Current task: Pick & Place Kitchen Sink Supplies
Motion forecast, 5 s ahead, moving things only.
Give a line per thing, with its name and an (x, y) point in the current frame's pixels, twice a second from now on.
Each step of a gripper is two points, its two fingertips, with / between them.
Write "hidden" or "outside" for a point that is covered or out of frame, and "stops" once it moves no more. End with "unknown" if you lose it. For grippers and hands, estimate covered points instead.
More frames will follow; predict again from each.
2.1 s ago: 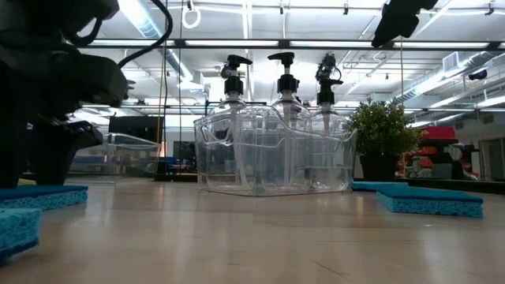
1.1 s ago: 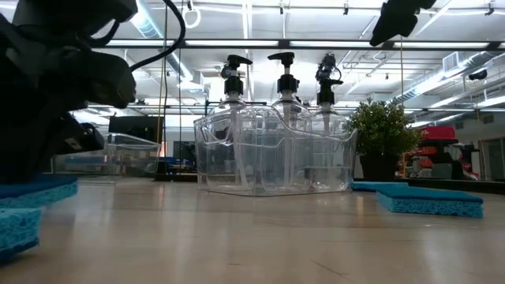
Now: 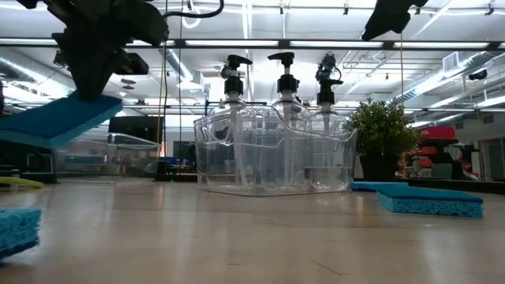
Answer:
blue sponge: (58, 121) (118, 95) (125, 98) (115, 109) (98, 157) (85, 159) stops
robot's left gripper: (90, 102)/(89, 102) (118, 82)/(118, 81) (122, 82)/(122, 82) (113, 81)/(113, 82) (114, 81)/(118, 87) (127, 88)/(136, 90) (175, 71)/(184, 65) (181, 64)/(190, 56) (182, 63)/(190, 55) (184, 62)/(192, 53) (186, 60)/(194, 51)
robot's right gripper: (367, 32)/(364, 41) (365, 30)/(363, 39) (362, 28)/(360, 37) (360, 28)/(358, 37) (360, 28)/(358, 37) (370, 31)/(367, 41) (386, 33)/(380, 47) (393, 53)/(381, 73) (429, 23)/(412, 48) (463, 108)/(442, 126) (421, 164)/(410, 174)

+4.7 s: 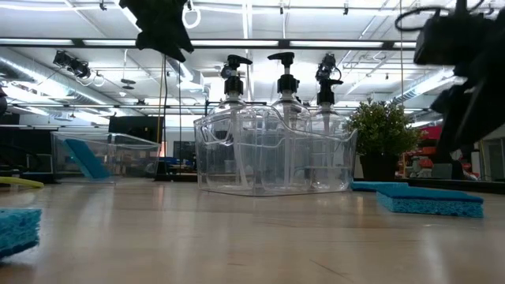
blue sponge: (429, 201) (429, 201) (428, 201) (427, 200) (407, 158) (376, 88) hidden hidden (268, 0) stops
robot's left gripper: (185, 61)/(192, 52) (186, 60)/(194, 51) (185, 61)/(194, 52) (185, 61)/(194, 52) (185, 61)/(194, 52) (198, 39)/(207, 27) outside outside (239, 3)/outside (253, 20)/outside (257, 4)/outside
robot's right gripper: (456, 146)/(438, 157) (407, 168)/(400, 178) (418, 185)/(409, 195) (425, 198)/(416, 204) (411, 189)/(410, 190) (369, 101)/(369, 101) outside outside outside stops

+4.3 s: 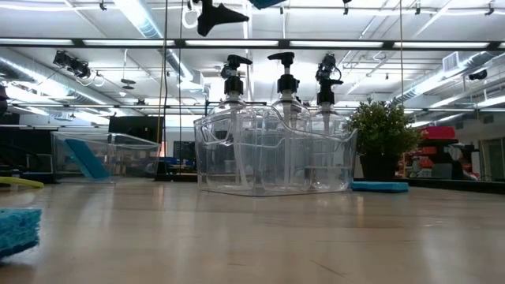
blue sponge: (266, 0) (266, 1) (267, 2) (267, 2) (256, 23) (221, 63) (157, 81) (127, 103) (115, 125) (112, 148) (109, 166)
robot's left gripper: (248, 18)/outside (257, 9)/outside outside outside (252, 16)/(252, 15) (218, 56)/(218, 55) (155, 78)/(155, 77) (120, 93)/(122, 94) (112, 111)/(116, 112) (107, 111)/(127, 117) (166, 78)/(186, 71)
robot's right gripper: outside outside outside outside outside outside outside outside outside outside (316, 14)/(323, 26)

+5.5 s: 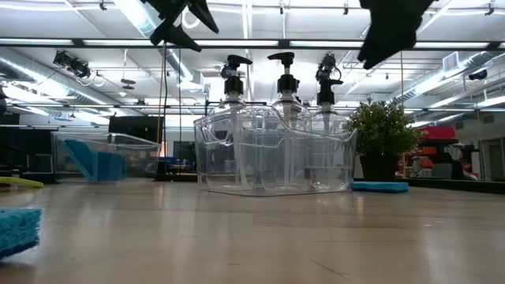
blue sponge: (380, 187) (380, 187) (380, 187) (380, 187) (380, 187) (380, 187) (379, 186) (373, 180) (372, 167) (377, 144) (360, 96)
robot's right gripper: (359, 61)/(365, 68) (377, 105)/(384, 111) (385, 125)/(396, 132) (375, 144)/(387, 150) (379, 164)/(390, 169) (385, 174)/(395, 180) (391, 187)/(399, 191) (383, 178)/(383, 178) (382, 163)/(382, 163) (394, 138)/(394, 138) (373, 90)/(373, 90)

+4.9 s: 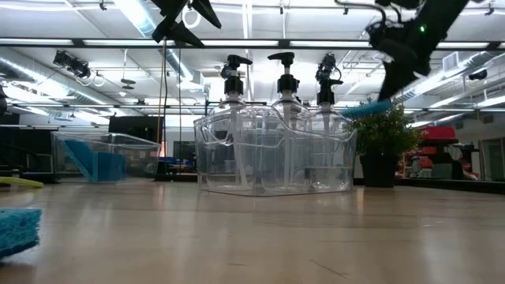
blue sponge: (367, 110) (333, 41) (312, 0) hidden hidden hidden hidden hidden hidden (243, 23) (192, 75)
robot's left gripper: (204, 47)/(220, 28) (217, 32)/(229, 8) outside outside outside outside outside outside outside (237, 3)/(237, 3) (192, 70)/(192, 70)
robot's right gripper: (380, 102)/(380, 102) (343, 46)/(343, 46) outside outside outside outside outside outside outside outside outside

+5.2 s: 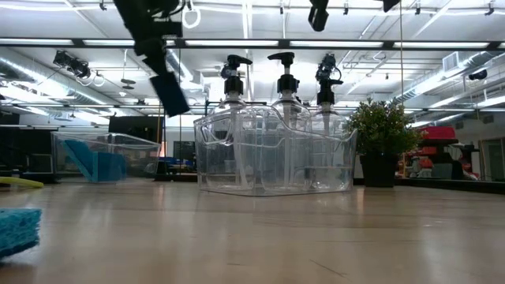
blue sponge: (170, 94) (142, 100) (140, 142) (137, 170) (137, 175) stops
robot's left gripper: (172, 83)/(171, 83) (143, 91)/(144, 91) (132, 93)/(139, 95) (140, 94)/(148, 90) (151, 81)/(153, 72) (169, 62)/(169, 47) outside outside outside outside outside
robot's right gripper: outside outside outside outside outside (334, 6)/(332, 21) (372, 13)/(368, 27) (392, 4)/(385, 19) (412, 0)/(401, 16) (396, 7)/(388, 20) (390, 11)/(385, 23)

